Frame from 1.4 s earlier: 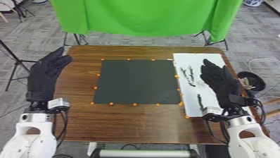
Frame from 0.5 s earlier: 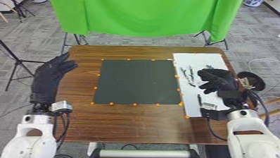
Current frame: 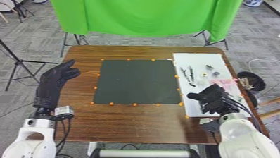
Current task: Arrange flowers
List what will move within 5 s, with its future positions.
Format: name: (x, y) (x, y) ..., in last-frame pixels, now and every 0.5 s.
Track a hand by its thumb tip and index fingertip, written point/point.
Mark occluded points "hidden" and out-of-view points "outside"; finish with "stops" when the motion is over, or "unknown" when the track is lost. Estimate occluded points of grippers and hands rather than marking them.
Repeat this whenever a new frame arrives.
single leafy green sprig: (200, 102) (200, 102) (200, 103) (199, 103) (199, 103) (199, 102) (195, 96) (177, 84) (146, 76) (128, 81) (117, 85)
left hand: (80, 73)/(74, 61) (82, 74)/(76, 62) (83, 76)/(77, 63) (84, 78)/(79, 65) (86, 79)/(80, 66) (86, 79)/(81, 66) (84, 78)/(79, 66) (71, 77)/(67, 66) (62, 77)/(58, 67) (68, 80)/(65, 71) (74, 82)/(72, 74)
right hand: (188, 95)/(200, 93) (192, 99)/(201, 96) (196, 103)/(202, 98) (200, 108)/(203, 101) (199, 108)/(203, 101) (198, 107)/(202, 101) (195, 100)/(199, 94) (177, 88)/(180, 82) (147, 79)/(150, 73) (129, 84)/(131, 77) (118, 88)/(120, 81)

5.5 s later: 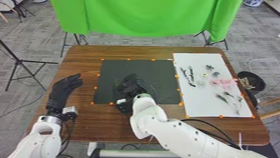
left hand: (82, 83)/(80, 75) (84, 83)/(82, 74) (86, 83)/(84, 73) (86, 83)/(83, 73) (84, 83)/(81, 74) (83, 84)/(80, 74) (82, 84)/(79, 75) (80, 84)/(78, 75) (78, 85)/(75, 76) (70, 84)/(65, 74) (60, 83)/(51, 71)
right hand: (118, 90)/(121, 83) (118, 92)/(121, 85) (119, 94)/(121, 86) (119, 98)/(119, 85) (120, 102)/(118, 87) (127, 93)/(119, 78) (134, 84)/(120, 69) (149, 78)/(134, 63) (196, 80)/(200, 66) (225, 89)/(240, 77) (227, 104)/(239, 95)

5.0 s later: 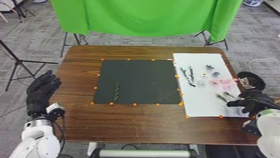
branched green sprig: (231, 102) (235, 101) (235, 95) (194, 88) (154, 82) (140, 83) (134, 86) (130, 89) (129, 91) (127, 92) (127, 93)
left hand: (60, 83)/(51, 71) (60, 82)/(53, 72) (62, 81)/(54, 72) (63, 81)/(55, 72) (64, 82)/(57, 72) (65, 81)/(58, 72) (65, 81)/(59, 72) stops
right hand: (227, 104)/(239, 95) (233, 106)/(240, 100) (236, 98)/(242, 93) (196, 91)/(200, 85) (156, 83)/(159, 77) (142, 85)/(146, 79) (136, 88)/(139, 82) (132, 90)/(136, 84) (131, 90)/(134, 84) (129, 90)/(133, 84) (124, 91)/(129, 84)

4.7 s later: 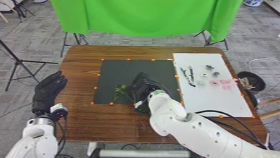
right hand: (128, 90)/(133, 84) (120, 92)/(126, 84) (113, 93)/(120, 84) (118, 95)/(124, 86) (120, 96)/(126, 87) (136, 74)/(145, 63) (155, 47)/(169, 32) (164, 57)/(175, 45) (172, 67)/(180, 58) (180, 78)/(185, 72) (178, 74)/(185, 68)

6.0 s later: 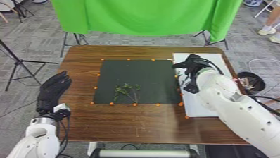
forked dark green sprig: (185, 78) hidden hidden hidden (172, 79) (163, 78) (160, 83) (156, 88) (155, 91) stops
right hand: (172, 66)/(186, 62) (175, 74)/(181, 68) (176, 81)/(178, 74) (175, 81)/(177, 74) (170, 75)/(173, 69) (162, 72)/(165, 66) (160, 78)/(163, 72) (158, 83)/(160, 77) (157, 88)/(159, 81) (157, 90)/(159, 83) (157, 90)/(159, 83)

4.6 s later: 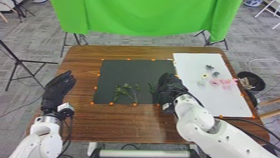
small white flower: (202, 83) (202, 83) hidden hidden hidden hidden hidden hidden (164, 71) (117, 74) (91, 86)
left hand: (76, 80)/(70, 71) (76, 80)/(70, 71) (76, 80)/(70, 71) (76, 81)/(71, 72) (76, 82)/(71, 73) (77, 81)/(72, 72) (78, 81)/(72, 72) (74, 80)/(69, 71) (66, 80)/(61, 72) (63, 79)/(60, 73) (66, 77)/(62, 71)
right hand: (157, 90)/(159, 83) (157, 90)/(159, 82) (165, 79)/(169, 68) (181, 80)/(187, 69) (191, 86)/(196, 77) (195, 87)/(199, 80) (200, 89)/(202, 82) (195, 84)/(197, 78) (165, 74)/(165, 68) (119, 76)/(117, 71) (94, 87)/(90, 83)

